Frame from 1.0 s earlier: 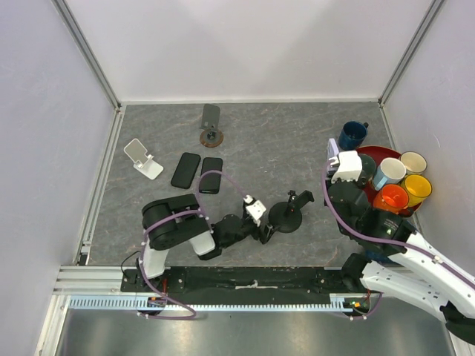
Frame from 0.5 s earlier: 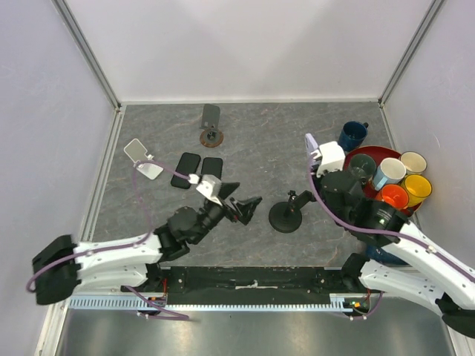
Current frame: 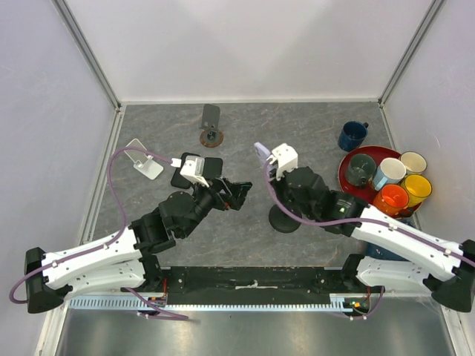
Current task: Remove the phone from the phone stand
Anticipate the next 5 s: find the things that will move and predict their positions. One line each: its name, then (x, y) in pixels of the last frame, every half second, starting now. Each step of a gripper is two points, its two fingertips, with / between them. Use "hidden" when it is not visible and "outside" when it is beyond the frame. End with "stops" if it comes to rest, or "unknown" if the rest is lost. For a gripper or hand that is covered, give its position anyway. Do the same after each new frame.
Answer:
phone with lavender case: (266, 159) (249, 166) (243, 170) (238, 172) (236, 174) (239, 176) (242, 184) (241, 186) (242, 186) (235, 183) (232, 187)
robot's left gripper: (228, 179)/(249, 182) (227, 174)/(247, 173) (227, 171)/(248, 169) (228, 168)/(250, 167) (216, 168)/(236, 166) (218, 168)/(236, 164) (230, 179)/(245, 176) (229, 187)/(242, 184) (236, 186)/(240, 185) (221, 179)/(223, 178) (223, 182)/(225, 183)
robot's right gripper: (271, 179)/(274, 177) (250, 185)/(253, 182) (247, 189)/(250, 187) (244, 192)/(247, 190) (246, 192)/(249, 189) (250, 190)/(253, 188) (249, 192)/(252, 190) (251, 191)/(254, 189) (251, 193)/(254, 190) (226, 208)/(244, 185) (240, 202)/(254, 175)

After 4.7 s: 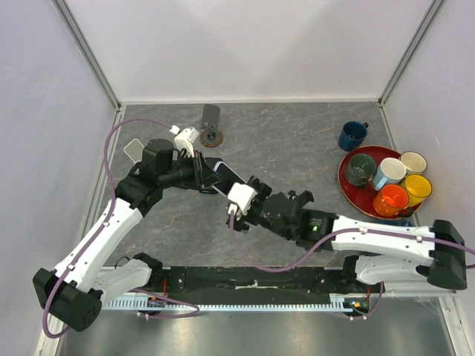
phone with lavender case: (229, 180) (235, 194) (232, 198) (231, 194) (233, 184) (234, 171) (230, 172) (233, 175) stops
robot's left gripper: (219, 178)/(221, 178) (225, 186)/(226, 189) (224, 197)/(224, 200) (221, 190)/(223, 203) (162, 152)/(190, 167) (136, 155)/(167, 160) (129, 159)/(160, 161) (127, 159)/(158, 161) (120, 161)/(152, 160) (112, 164)/(143, 160) (101, 171)/(131, 164)
robot's right gripper: (229, 211)/(243, 184) (243, 208)/(253, 180) (237, 217)/(239, 199) (236, 208)/(236, 206) (237, 177)/(239, 176) (236, 177)/(237, 177) (230, 175)/(234, 176) (232, 176)/(241, 180) (244, 169)/(263, 172) (292, 128)/(319, 130) (360, 145)/(391, 153)

